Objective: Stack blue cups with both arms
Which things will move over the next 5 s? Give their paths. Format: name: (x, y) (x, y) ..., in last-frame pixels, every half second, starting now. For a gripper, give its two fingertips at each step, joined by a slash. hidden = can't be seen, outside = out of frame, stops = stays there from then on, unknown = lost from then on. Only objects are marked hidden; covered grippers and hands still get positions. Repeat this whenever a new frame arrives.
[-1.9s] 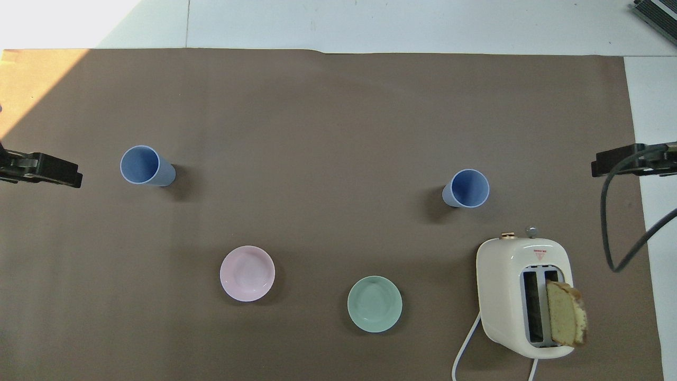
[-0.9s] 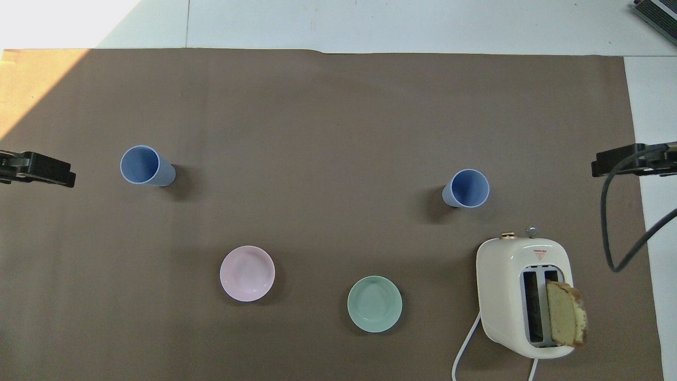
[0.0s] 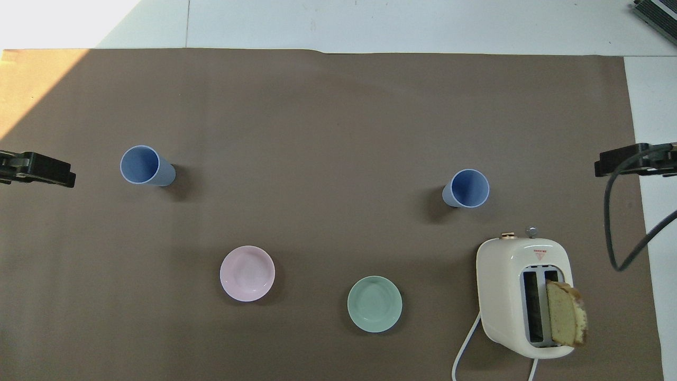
robot's left gripper: (68, 180)/(9, 177) (68, 180)/(9, 177) (68, 176)/(9, 174) (68, 176)/(9, 173) (68, 176)/(9, 173) (68, 176)/(9, 173) (68, 175)/(9, 173) (67, 168)/(8, 166) (88, 154)/(33, 152) (104, 153)/(55, 152) (105, 160)/(66, 159)

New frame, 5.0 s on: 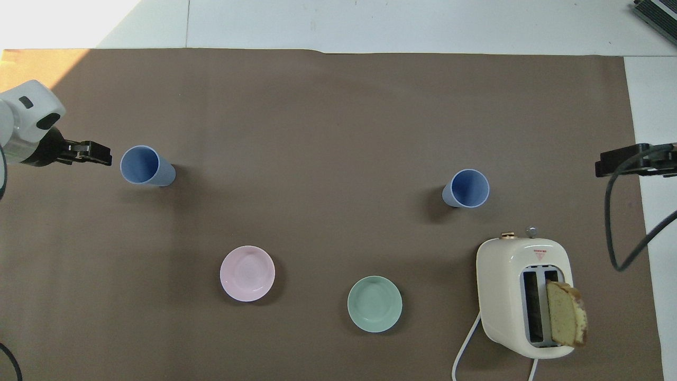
blue cup: (147, 166) (147, 166) (146, 168) (172, 167) (241, 176) (307, 190) stops
robot's left gripper: (107, 160)/(68, 159) (126, 163)/(101, 162) (125, 167)/(120, 167) (166, 163)/(164, 163) (254, 180)/(251, 180) (294, 190)/(289, 190) (294, 183)/(257, 187) (216, 180)/(170, 181) (132, 170)/(81, 167) (97, 172)/(42, 167) (83, 175)/(26, 170)
robot's right gripper: (663, 169)/(600, 169) (663, 169)/(600, 169) (663, 169)/(600, 169) (663, 169)/(600, 169) (663, 169)/(600, 169) (663, 169)/(600, 169) (663, 169)/(600, 169) (663, 169)/(600, 169) (638, 176)/(579, 178) (559, 183)/(513, 187) (519, 187)/(479, 190)

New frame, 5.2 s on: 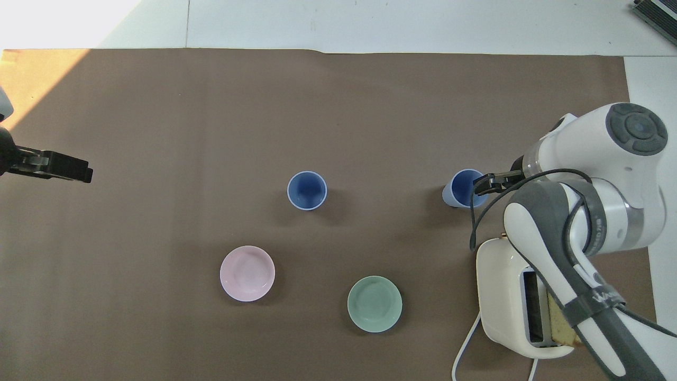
blue cup: (467, 189) (466, 190) (463, 191) (435, 189) (341, 199) (305, 199) (306, 193) (307, 195) (309, 195) (310, 195) (310, 189)
robot's right gripper: (512, 189)/(473, 192) (495, 191)/(476, 193) (479, 186)/(477, 186) (441, 184)/(439, 184) (359, 210)/(357, 210) (334, 200)/(332, 200) (331, 199)/(329, 199) (331, 200)/(329, 200) (334, 198)/(332, 197) (336, 198)/(333, 197) (337, 187)/(334, 186)

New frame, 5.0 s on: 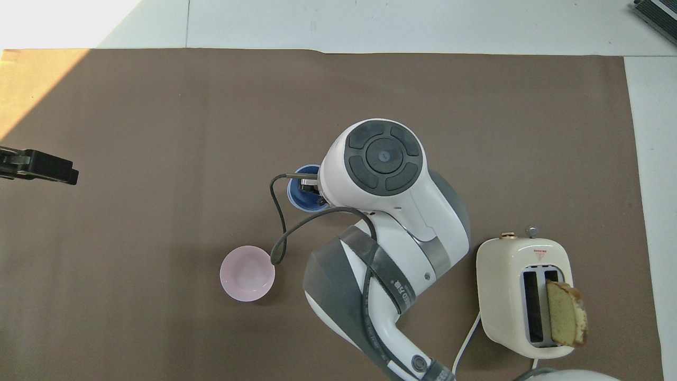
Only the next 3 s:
robot's right gripper: (337, 185)/(335, 185) (331, 187)/(329, 187) (335, 191)/(328, 190) (358, 191)/(316, 185) (465, 164)/(413, 166) (576, 167)/(516, 180) (587, 171)/(531, 182)

